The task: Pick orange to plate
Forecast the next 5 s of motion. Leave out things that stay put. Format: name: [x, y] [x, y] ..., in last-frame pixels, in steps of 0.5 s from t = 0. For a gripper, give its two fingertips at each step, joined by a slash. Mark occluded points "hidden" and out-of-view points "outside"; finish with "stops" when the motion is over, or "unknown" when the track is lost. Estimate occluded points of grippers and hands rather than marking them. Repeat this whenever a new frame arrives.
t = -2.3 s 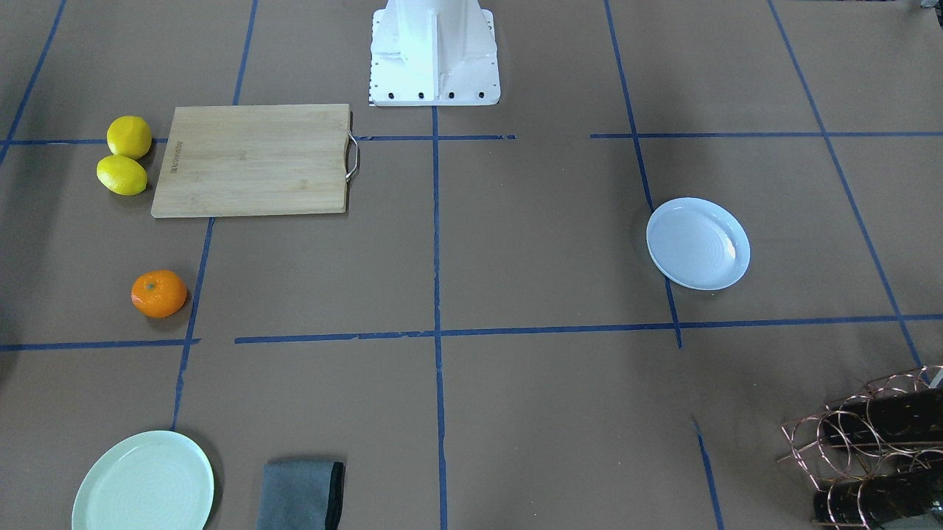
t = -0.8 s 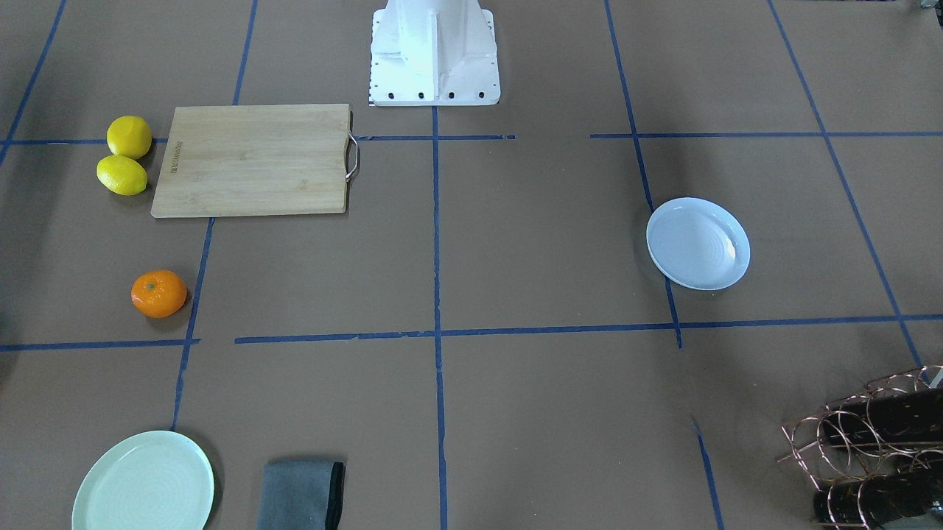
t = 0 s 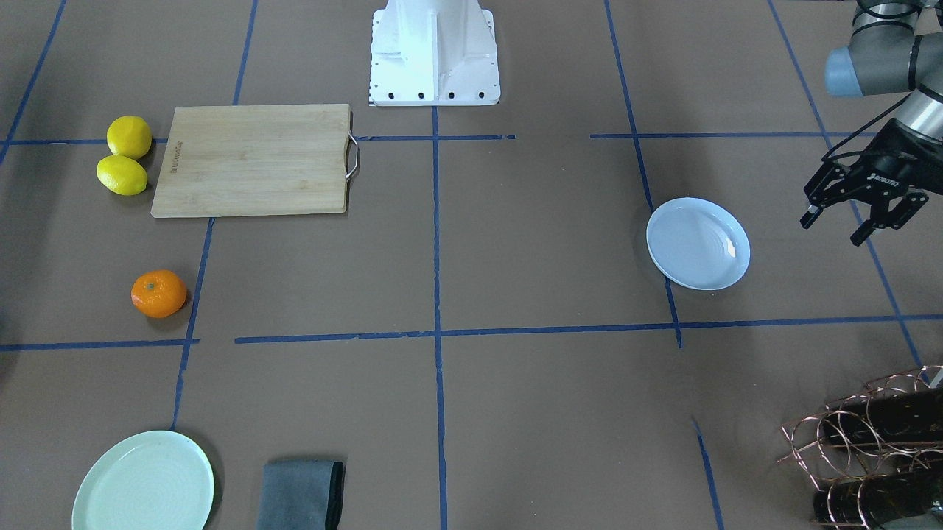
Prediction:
pale blue plate: [698, 243] [698, 243] [698, 243] [698, 243] [680, 247] [653, 253] [600, 261] [520, 270] [442, 280] stops
robot's left gripper: [852, 244]/[803, 227] [785, 255]/[751, 250] [772, 263]/[738, 260] [759, 262]/[729, 259] [747, 262]/[731, 260] [720, 256]/[718, 256] [630, 282]/[628, 282] [520, 284]/[518, 283] [495, 288]/[494, 288] [494, 288]/[492, 287] [522, 289]/[482, 276]

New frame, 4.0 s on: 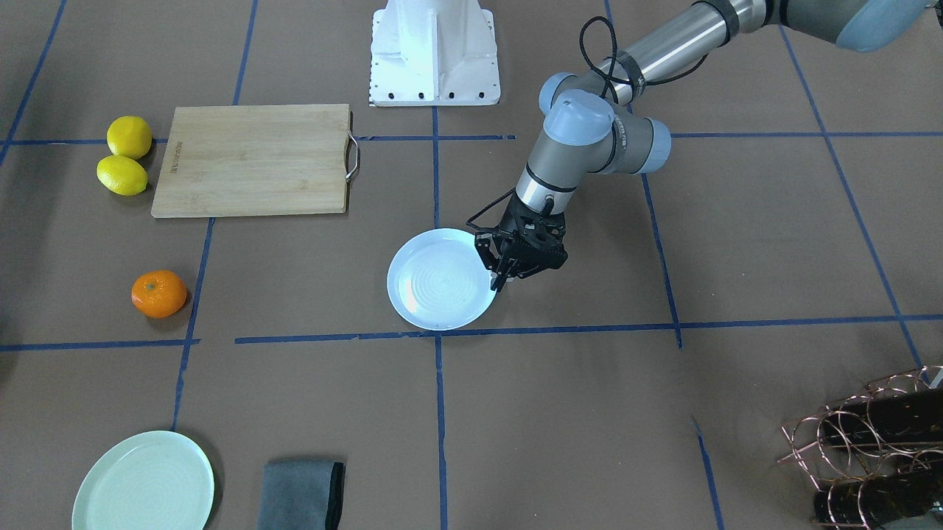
robot's left gripper: [495, 288]/[494, 288] [494, 288]/[492, 287] [521, 289]/[482, 277] [646, 290]/[590, 268] [827, 251]/[774, 234] outside/[911, 206] outside outside stops
robot's right gripper: outside outside outside outside [10, 273]/outside [119, 269]/[47, 302] [158, 267]/[88, 297] [178, 266]/[114, 288] [188, 276]/[129, 294] [179, 288]/[121, 305] [181, 289]/[123, 306]

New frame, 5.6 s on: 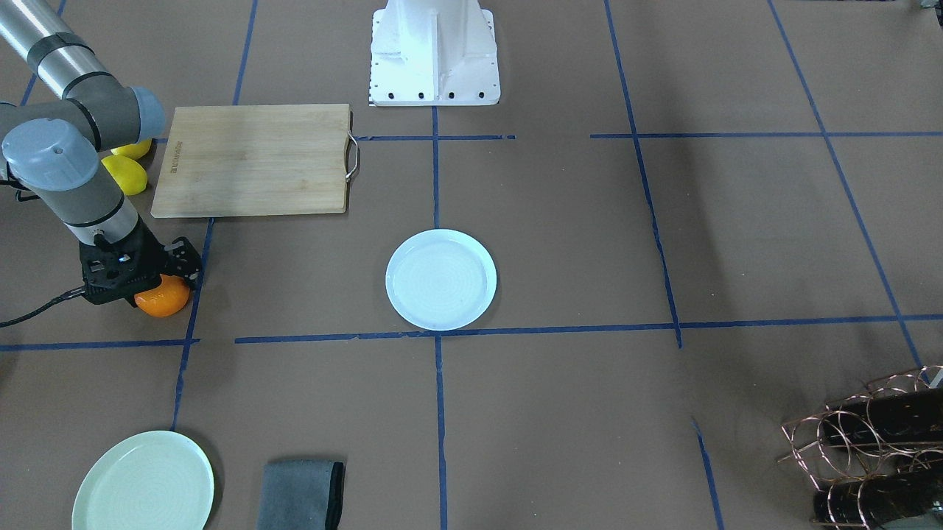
orange: [162, 293] [186, 291] [256, 285] [355, 277] [439, 270] [436, 277] stops
robot's right gripper: [192, 289]/[137, 305] [200, 288]/[153, 302] [299, 279]/[252, 289] [408, 264]/[363, 267] [461, 275]/[418, 275] [458, 281]/[415, 280] [467, 280]/[415, 279] [436, 305]/[377, 309] [257, 347]/[187, 365] [19, 337]/outside outside

